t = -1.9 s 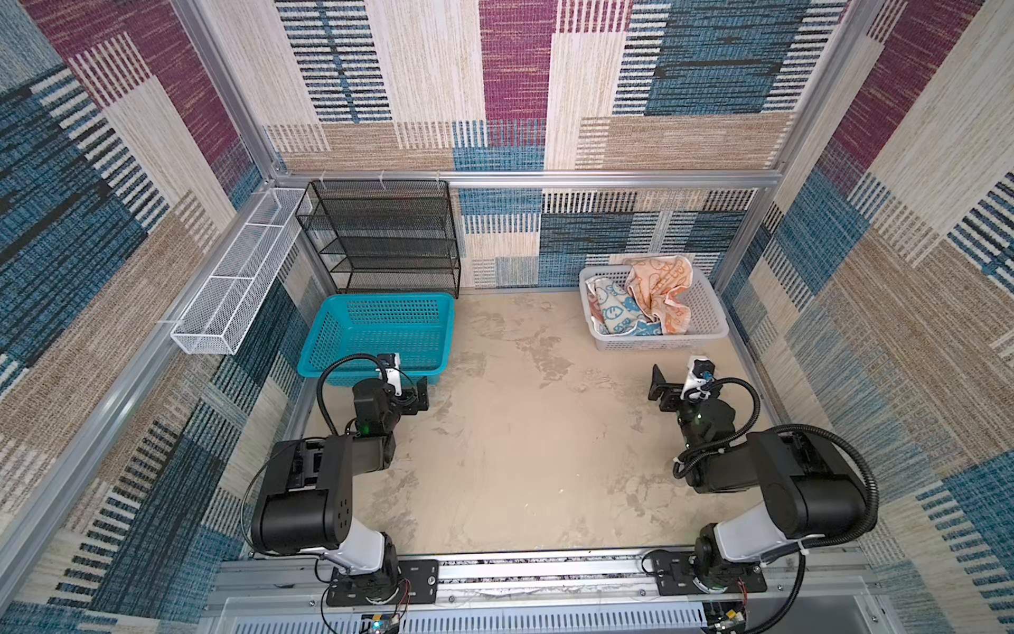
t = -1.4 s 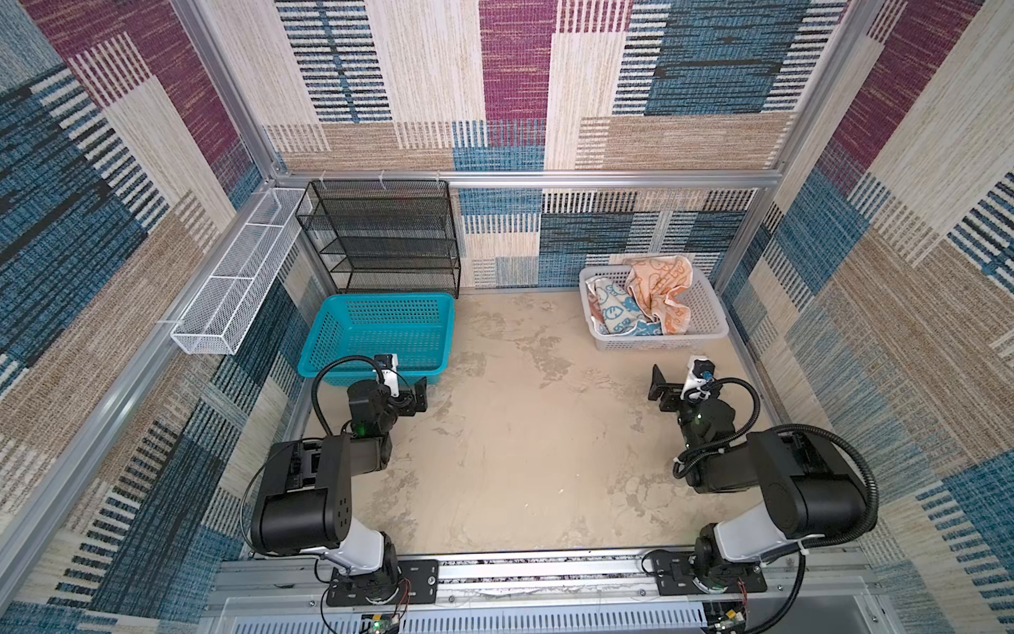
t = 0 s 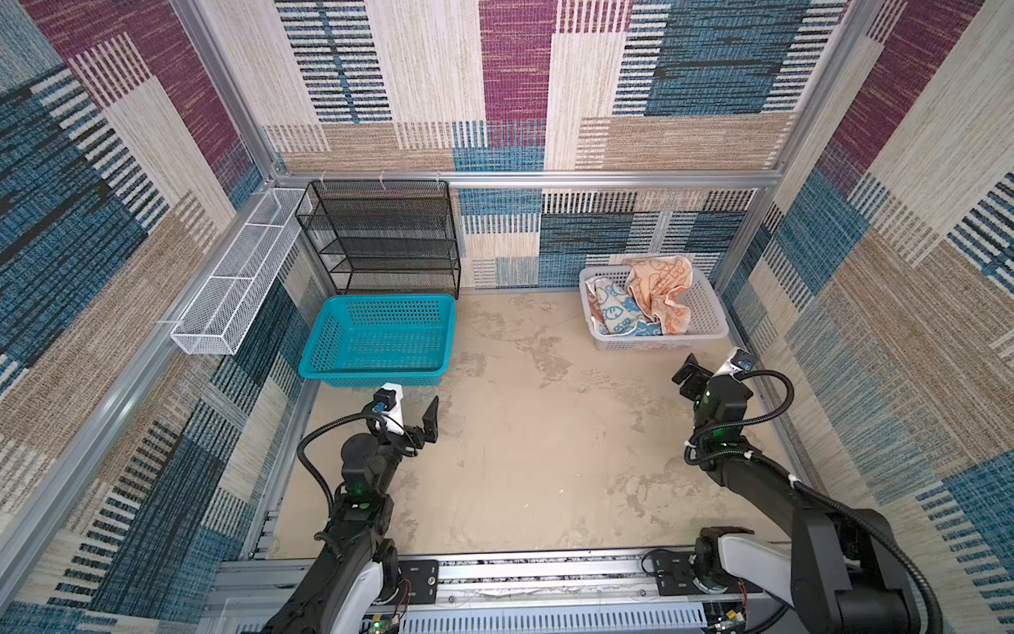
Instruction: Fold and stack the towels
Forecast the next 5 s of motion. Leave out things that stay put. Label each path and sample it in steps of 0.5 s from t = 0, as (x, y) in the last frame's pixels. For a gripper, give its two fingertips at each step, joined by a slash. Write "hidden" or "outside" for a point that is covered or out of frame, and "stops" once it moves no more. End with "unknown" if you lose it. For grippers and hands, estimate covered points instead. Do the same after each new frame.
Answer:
blue rabbit-print towel: (621, 309) (621, 309) (621, 309) (621, 309) (616, 309) (612, 308) (607, 307) (565, 351) (553, 378) (554, 386) (553, 387)
robot's left gripper: (394, 391)/(436, 398) (440, 353)/(478, 367) (549, 315)/(577, 344) (583, 301)/(611, 327) (565, 300)/(594, 325) (563, 304)/(594, 330) (514, 302)/(557, 316) (463, 342)/(508, 345) (464, 366)/(507, 367) (469, 382)/(510, 382) (465, 389)/(506, 387)
robot's right gripper: (691, 355)/(730, 376) (687, 327)/(722, 350) (671, 310)/(704, 330) (655, 314)/(683, 329) (622, 311)/(644, 320) (636, 320)/(637, 320) (593, 266)/(594, 266) (541, 279)/(542, 279) (578, 371)/(594, 372) (557, 373)/(594, 371) (539, 394)/(564, 390)

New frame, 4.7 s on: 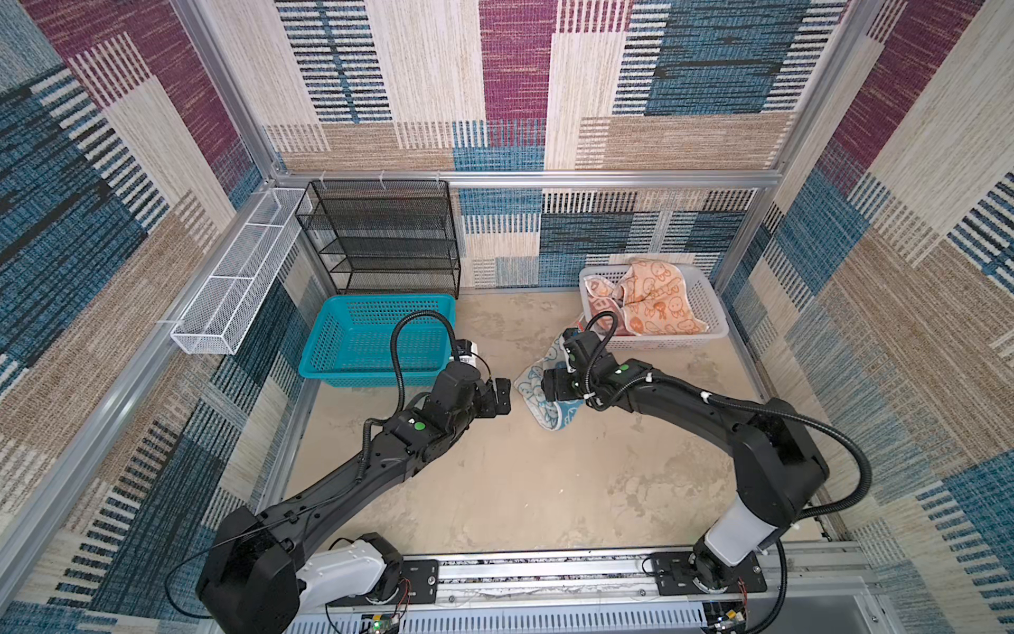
blue rabbit-print towel: (553, 387) (553, 387) (567, 382) (579, 376) (585, 371) (593, 379) (591, 380) (589, 380) (590, 377) (585, 356) (540, 330)
robot's left gripper: (468, 384)/(508, 382) (465, 390)/(506, 389) (486, 398)/(525, 400) (532, 419)/(568, 422) (544, 405)/(580, 405) (577, 429)/(615, 439) (579, 447)/(608, 462) (577, 444)/(597, 456) (587, 449)/(588, 450) (547, 361)/(548, 362) (490, 270)/(493, 270)
robot's right gripper: (542, 385)/(575, 382) (551, 392)/(567, 390) (599, 388)/(600, 388) (621, 393)/(623, 393) (607, 334)/(608, 335) (626, 366)/(627, 366) (629, 379)/(630, 379) (627, 382)/(628, 382) (627, 382)/(628, 383) (612, 312)/(614, 312) (588, 251)/(589, 250)

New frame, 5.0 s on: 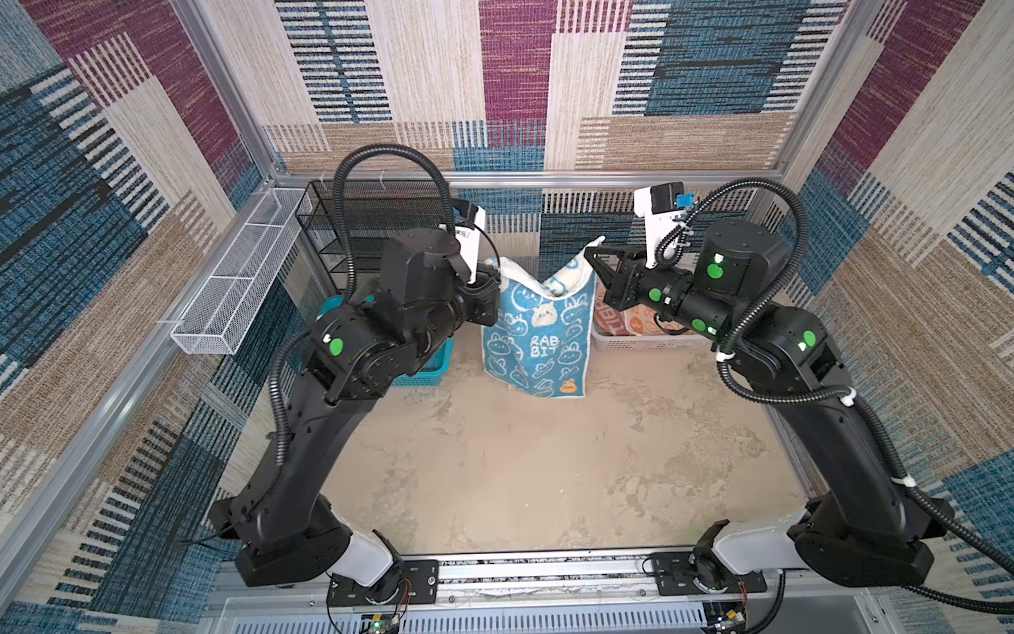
blue rabbit-print towel: (540, 330) (520, 358) (528, 361) (535, 329) (547, 354) (545, 385) (533, 392) (521, 400) (521, 404) (524, 408) (533, 402)
robot's left gripper: (490, 270)/(493, 270) (471, 286)/(473, 286) (478, 277)/(480, 277) (469, 264)/(471, 264) (472, 298)/(474, 299) (485, 291)/(487, 291) (483, 303)/(484, 303) (474, 372)/(476, 372) (472, 401)/(473, 401) (470, 434)/(472, 434) (491, 425)/(493, 425)
robot's right gripper: (588, 251)/(589, 250) (585, 263)/(587, 263) (580, 264)/(581, 264) (594, 253)/(595, 253) (626, 273)/(627, 272) (595, 278)/(596, 278) (569, 302)/(570, 302) (563, 371)/(564, 371) (563, 398)/(564, 398) (560, 426)/(562, 426) (579, 413)/(580, 413)

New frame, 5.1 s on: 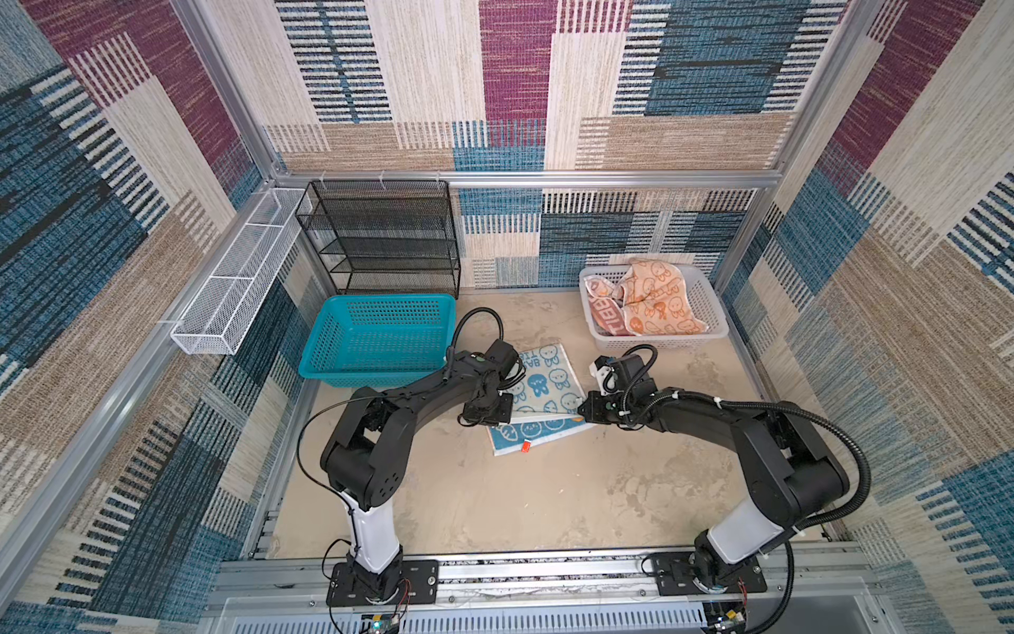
robot's left gripper: (493, 423)/(494, 423) (500, 443)/(502, 443) (493, 452)/(497, 453) (497, 451)/(507, 453) (499, 453)/(509, 455) (502, 451)/(508, 453) (507, 443)/(518, 446) (505, 426)/(520, 427) (507, 407)/(522, 408) (507, 388)/(531, 389) (498, 377)/(524, 377)
robot's right gripper: (580, 410)/(581, 410) (587, 423)/(588, 423) (588, 424)/(594, 424) (590, 421)/(597, 422) (588, 425)/(596, 426) (593, 412)/(594, 412) (597, 413)/(598, 413) (600, 424)/(602, 424) (600, 428)/(602, 428) (597, 399)/(599, 400) (602, 398)/(603, 398)

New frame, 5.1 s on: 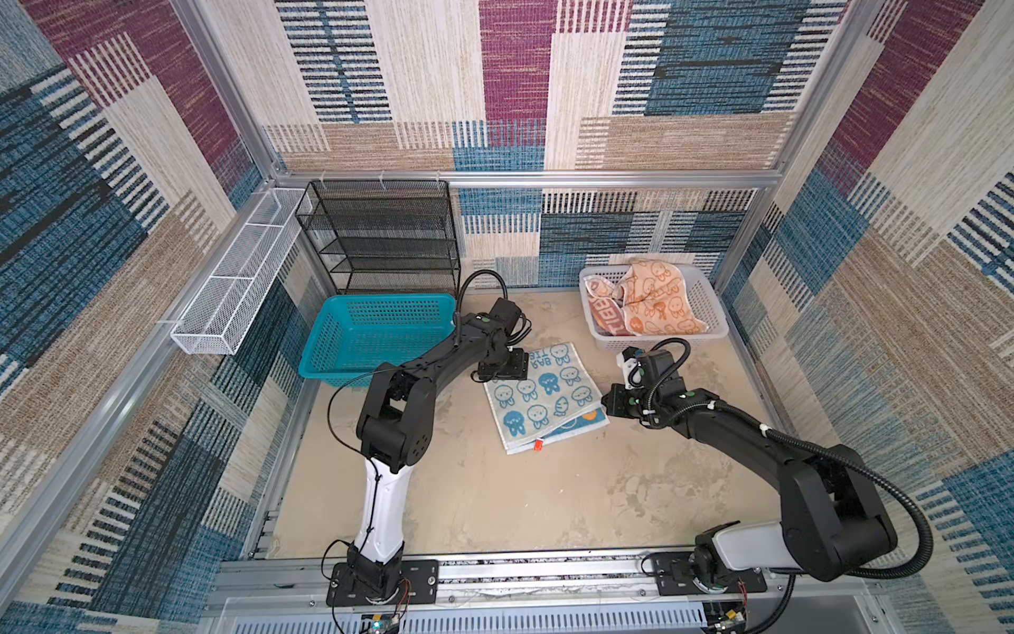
blue rabbit-print towel: (543, 396) (544, 396) (545, 396) (545, 398) (548, 418) (548, 418) (548, 421) (548, 424) (550, 431) (552, 439) (553, 441)
robot's left gripper: (499, 377)/(525, 377) (491, 382)/(527, 382) (494, 369)/(531, 369) (499, 383)/(533, 378) (500, 401)/(535, 397) (496, 364)/(530, 356) (496, 377)/(528, 368) (493, 380)/(525, 372) (494, 394)/(529, 391) (479, 383)/(517, 386) (486, 396)/(522, 396)
robot's right gripper: (603, 400)/(604, 400) (604, 415)/(608, 415) (584, 383)/(616, 388) (569, 404)/(597, 408) (574, 432)/(602, 436) (561, 363)/(590, 368) (554, 365)/(582, 371) (558, 370)/(585, 375) (569, 387)/(598, 391) (583, 386)/(611, 388) (585, 389)/(602, 390)

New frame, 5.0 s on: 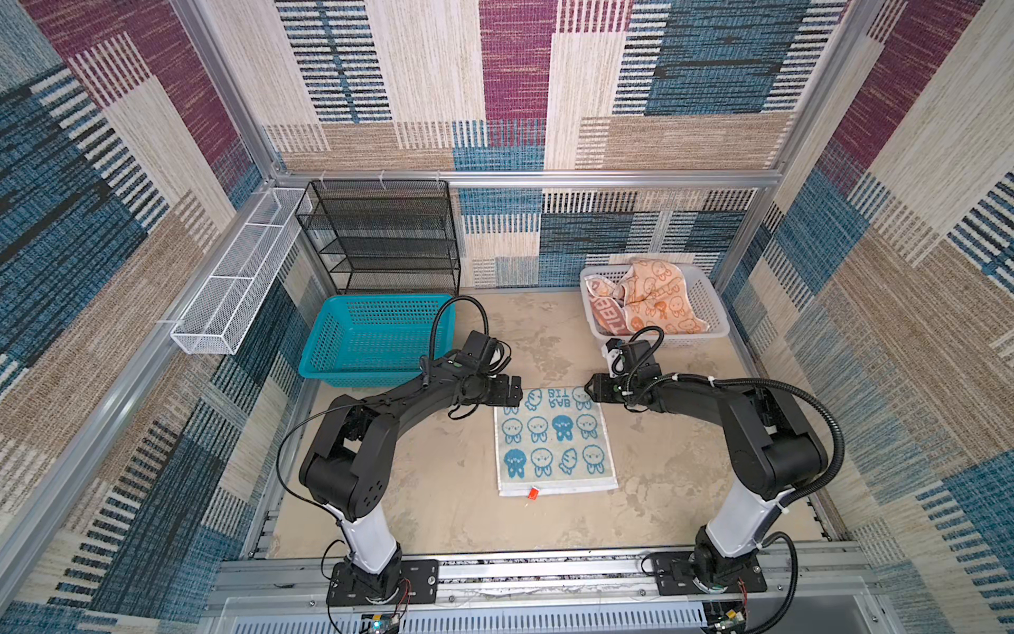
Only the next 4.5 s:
robot's left gripper: (486, 396)/(522, 396) (486, 404)/(517, 403) (491, 391)/(516, 391) (490, 397)/(507, 398) (496, 397)/(498, 397) (496, 380)/(497, 380) (493, 399)/(494, 399) (494, 436)/(494, 436) (496, 406)/(497, 406) (492, 413)/(493, 413)
robot's right gripper: (585, 389)/(602, 390) (589, 391)/(593, 391) (590, 391)/(592, 392) (589, 391)/(591, 391) (589, 390)/(591, 390) (593, 376)/(594, 376) (602, 402)/(603, 402) (597, 427)/(598, 428) (590, 397)/(591, 397) (596, 407)/(597, 407)

